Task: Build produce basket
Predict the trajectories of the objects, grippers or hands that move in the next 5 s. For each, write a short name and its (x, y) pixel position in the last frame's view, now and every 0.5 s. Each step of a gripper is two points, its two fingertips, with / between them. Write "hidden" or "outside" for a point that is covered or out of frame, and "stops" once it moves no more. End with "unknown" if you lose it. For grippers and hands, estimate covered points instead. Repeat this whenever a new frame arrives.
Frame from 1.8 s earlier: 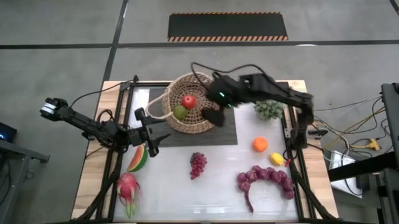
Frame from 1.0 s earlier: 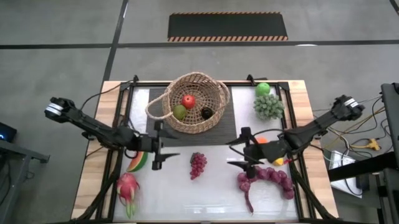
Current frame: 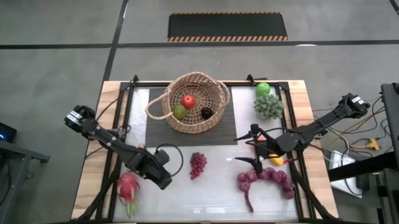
watermelon slice: (138, 159) (138, 159) (138, 159) (138, 159) (138, 159) hidden (180, 166) (192, 172) (200, 170) (208, 161) (211, 160)
robot's left gripper: (157, 170)/(163, 178) (141, 157)/(148, 165) (139, 156)/(146, 162) (141, 157)/(145, 161) (143, 159)/(145, 161) (151, 157)/(152, 159) (175, 170)/(174, 173) (184, 172)/(184, 175) (192, 170)/(192, 173) (201, 163)/(201, 166) (205, 161)/(204, 164)
robot's right gripper: (235, 158)/(233, 142) (234, 158)/(233, 142) (234, 158)/(233, 143) (234, 158)/(233, 142) (234, 158)/(233, 142) (234, 158)/(233, 142) (234, 158)/(233, 142) (238, 166)/(234, 149) (234, 169)/(229, 151) (221, 166)/(216, 149) (218, 168)/(211, 151)

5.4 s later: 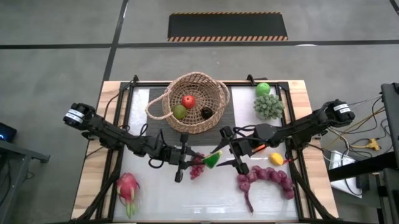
watermelon slice: (212, 159) (213, 161) (213, 161) (213, 145) (207, 126) (199, 107) hidden hidden hidden hidden (198, 97)
robot's left gripper: (205, 160)/(205, 163) (205, 160)/(205, 163) (205, 155)/(203, 166) (192, 138)/(191, 150) (186, 136)/(186, 147) (179, 131)/(180, 142) (178, 130)/(179, 141) (178, 129)/(179, 141) (178, 129)/(179, 141) (178, 129)/(179, 141) (182, 140)/(181, 152)
robot's right gripper: (217, 165)/(212, 154) (215, 162)/(213, 157) (215, 161)/(213, 157) (214, 143)/(214, 139) (205, 127)/(206, 122) (197, 93)/(199, 90) (200, 86)/(202, 83) (199, 83)/(201, 80) (199, 84)/(203, 78) (202, 92)/(207, 85) (219, 124)/(221, 116)

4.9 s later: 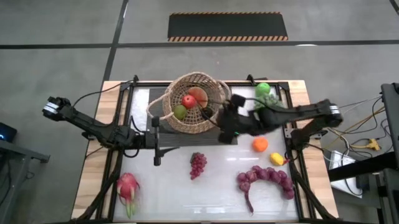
pink dragon fruit: (128, 192) (128, 192) (128, 192) (128, 192) (128, 192) (128, 192) (126, 193) (157, 176) (187, 160) (203, 152) (210, 149)
robot's left gripper: (179, 135)/(179, 147) (193, 154)/(192, 166) (181, 180)/(183, 186) (133, 193)/(141, 196) (118, 189)/(132, 194) (119, 183)/(135, 187) (121, 183)/(133, 187) (141, 170)/(151, 173) (182, 149)/(187, 160) (200, 151)/(204, 163) (202, 144)/(207, 157)
robot's right gripper: (217, 118)/(219, 111) (224, 143)/(224, 135) (229, 142)/(229, 135) (227, 144)/(227, 137) (227, 144)/(227, 137) (228, 144)/(227, 138) (228, 144)/(227, 138) (228, 144)/(227, 138) (224, 148)/(223, 136) (214, 154)/(213, 137) (204, 159)/(201, 143)

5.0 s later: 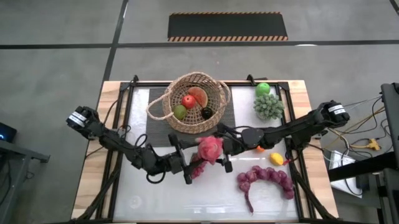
pink dragon fruit: (210, 149) (209, 143) (209, 137) (207, 128) (205, 112) (202, 96) (200, 94) stops
robot's left gripper: (202, 144)/(207, 157) (200, 140)/(206, 153) (197, 135)/(204, 149) (184, 120)/(193, 132) (167, 112)/(177, 124) stops
robot's right gripper: (204, 159)/(201, 143) (201, 150)/(201, 148) (206, 140)/(206, 138) (213, 121)/(213, 120) (218, 92)/(217, 92) (211, 83)/(210, 82) (206, 82)/(204, 81) stops

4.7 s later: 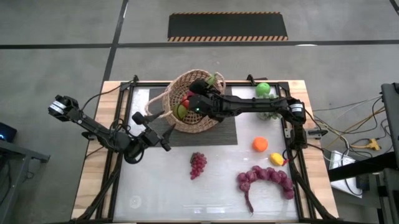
pink dragon fruit: (198, 93) (198, 93) (198, 92) (196, 89) (193, 93) (190, 106) (187, 117) (185, 119) stops
wicker basket: (193, 101) (193, 101) (192, 101) (191, 101) (190, 100) (190, 102) (190, 104) (189, 107) stops
robot's left gripper: (165, 112)/(175, 123) (165, 112)/(175, 123) (165, 112)/(175, 123) (165, 112)/(175, 123) (165, 112)/(175, 123) (165, 112)/(175, 123) (165, 112)/(175, 123) (165, 112)/(175, 123) (166, 113)/(176, 125) (189, 148)/(189, 160) (191, 132)/(191, 134)
robot's right gripper: (208, 83)/(204, 80) (208, 83)/(204, 80) (207, 85)/(201, 80) (205, 80)/(201, 74) (206, 83)/(202, 75) (200, 94)/(198, 84) (199, 94)/(199, 85) (210, 96)/(212, 87) (212, 94)/(214, 84) (227, 132)/(227, 121) (232, 150)/(230, 140)

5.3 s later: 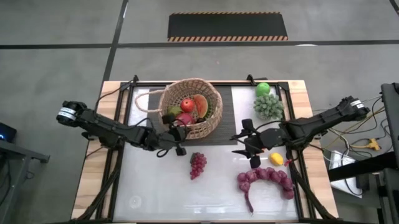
string of purple onions: (265, 183) (265, 183) (265, 183) (265, 183) (265, 184) (265, 183) (255, 181) (255, 181) (256, 181) (255, 181) (251, 178)
robot's right gripper: (232, 151)/(230, 141) (228, 154)/(227, 144) (242, 168)/(240, 158) (254, 179)/(252, 169) (256, 181)/(254, 171) (252, 177)/(251, 174) (246, 175)/(246, 175) (248, 175)/(247, 173) (245, 182)/(241, 171) (243, 180)/(240, 174) (242, 179)/(239, 171)

